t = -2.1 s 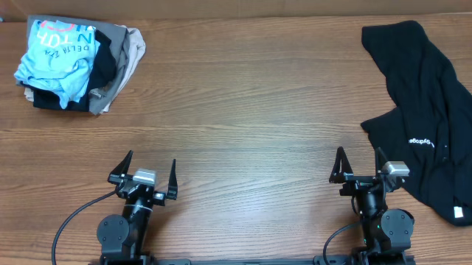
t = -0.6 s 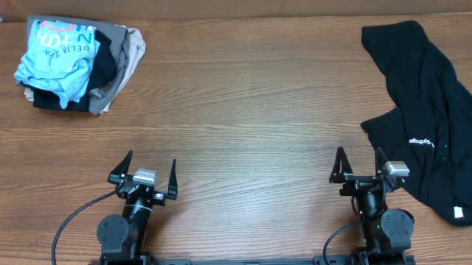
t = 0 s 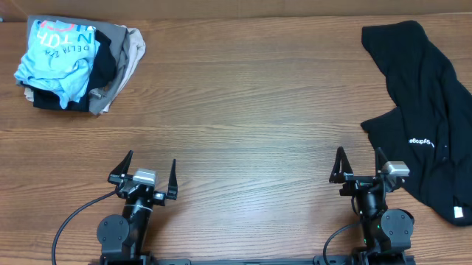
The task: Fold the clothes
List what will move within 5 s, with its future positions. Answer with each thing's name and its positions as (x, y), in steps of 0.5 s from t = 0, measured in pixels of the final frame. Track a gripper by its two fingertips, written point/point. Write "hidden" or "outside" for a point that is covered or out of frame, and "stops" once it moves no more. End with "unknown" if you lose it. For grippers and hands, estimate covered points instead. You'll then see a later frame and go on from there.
robot's left gripper: (133, 152)/(173, 160) (133, 152)/(173, 160) (133, 152)/(173, 160) (133, 152)/(173, 160) (133, 152)/(173, 160) (133, 152)/(173, 160) (133, 152)/(173, 160) (136, 148)/(177, 159) (138, 107)/(179, 123) (161, 64)/(201, 87) (188, 65)/(221, 90)
robot's right gripper: (341, 148)/(376, 149) (341, 148)/(376, 149) (341, 148)/(376, 149) (341, 148)/(376, 149) (341, 148)/(376, 149) (341, 148)/(376, 149) (341, 148)/(377, 149) (340, 147)/(377, 147) (349, 146)/(389, 145) (350, 125)/(393, 129) (345, 110)/(384, 118)

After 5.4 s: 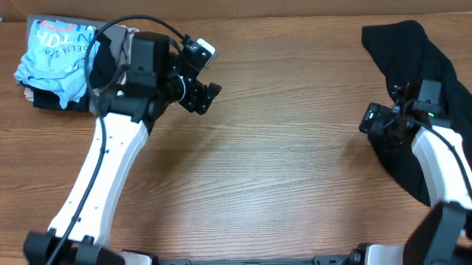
black t-shirt: (429, 118) (429, 118) (429, 118) (418, 117) (389, 115) (351, 124) (343, 140) (342, 142) (342, 142) (342, 142) (329, 126)
robot's left gripper: (193, 69)/(219, 89) (196, 76)/(220, 92) (193, 75)/(212, 88) (197, 74)/(197, 74) (170, 60)/(170, 60) (178, 62)/(178, 62) (237, 98)/(240, 100) (250, 125)/(265, 145) (271, 128)/(279, 150) (272, 139)/(275, 157) (261, 132)/(261, 132)
robot's right gripper: (365, 118)/(394, 131) (357, 124)/(379, 134) (360, 127)/(373, 131) (361, 134)/(361, 134) (343, 99)/(343, 99) (370, 131)/(370, 131) (402, 135)/(402, 135) (387, 118)/(387, 118) (386, 117)/(386, 117) (386, 117)/(386, 118) (388, 112)/(388, 112)

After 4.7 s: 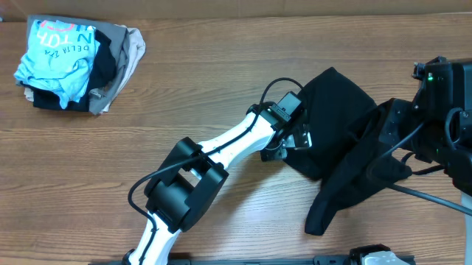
black t-shirt: (342, 142) (321, 115) (299, 89) (289, 102) (282, 119) (273, 108) (269, 94) (269, 78) (289, 75) (291, 116) (277, 128)
robot's left gripper: (274, 147)/(274, 148) (237, 92)/(237, 92) (165, 12)/(165, 12) outside outside (79, 15)/(79, 15) outside (160, 8)/(160, 8) outside (68, 33)/(68, 33) (119, 28)/(119, 28)
robot's right gripper: (386, 118)/(386, 118) (392, 103)/(392, 103) (431, 86)/(431, 86) (465, 87)/(465, 87) outside outside (418, 33)/(418, 33) (386, 17)/(386, 17) (466, 18)/(466, 18) outside (458, 72)/(458, 72)

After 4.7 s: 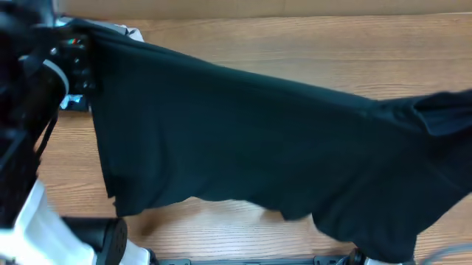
black t-shirt: (284, 144) (273, 117) (264, 98) (265, 107) (265, 116) stops
robot's left gripper: (78, 33)/(78, 33) (143, 33)/(143, 33) (166, 25)/(166, 25) (165, 57)/(165, 57) (150, 65)/(177, 67) (133, 51)/(169, 53) (99, 20)/(150, 24) (109, 72)/(155, 74) (134, 104)/(170, 107) (150, 135)/(177, 136) (153, 137)/(169, 135)
robot's right gripper: outside (419, 64)/(419, 64) (376, 37)/(376, 37) (368, 82)/(368, 82) (357, 103)/(366, 108) (372, 79)/(385, 85) (380, 83)/(397, 89) (299, 144)/(318, 148) (280, 165)/(297, 169) (280, 174)/(297, 177) (282, 180)/(298, 184)

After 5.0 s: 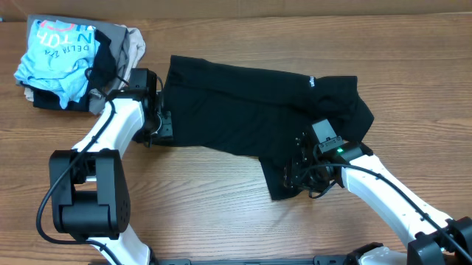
robot's left gripper: (153, 137)/(169, 135) (161, 138)/(161, 138) (161, 138)/(161, 138) (160, 147)/(160, 147) (152, 130)/(153, 130) (155, 147)/(177, 144) (160, 159)/(176, 154) (158, 151)/(160, 150) (147, 139)/(147, 139) (147, 110)/(147, 110) (154, 104)/(161, 102)
robot's right gripper: (282, 180)/(298, 184) (271, 190)/(287, 192) (274, 198)/(290, 201) (284, 200)/(284, 200) (314, 208)/(314, 208) (315, 196)/(316, 196) (313, 194)/(313, 194) (312, 193)/(313, 193) (325, 206)/(325, 206) (340, 160)/(340, 160) (338, 121)/(341, 122)

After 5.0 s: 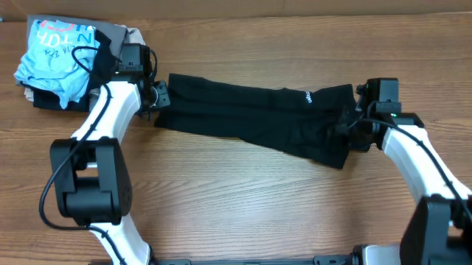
black t-shirt: (267, 119) (267, 119) (267, 119) (267, 119) (257, 117) (257, 117) (268, 118) (269, 119) (269, 119) (272, 119) (287, 119)
robot's left gripper: (154, 104)/(161, 102) (147, 92)/(179, 92) (161, 98)/(188, 104) (178, 103)/(178, 103) (151, 90)/(151, 90) (199, 96)/(200, 96) (220, 93)/(247, 108) (197, 86)/(220, 93) (194, 86)/(217, 94) (190, 85)/(213, 93) (168, 80)/(197, 86)
robot's right gripper: (338, 121)/(341, 122) (332, 104)/(357, 113) (332, 109)/(359, 118) (334, 111)/(357, 118) (332, 112)/(354, 119) (331, 111)/(353, 118) (330, 110)/(354, 118) (323, 121)/(347, 130) (331, 124)/(351, 136) (336, 131)/(336, 131) (359, 112)/(359, 112)

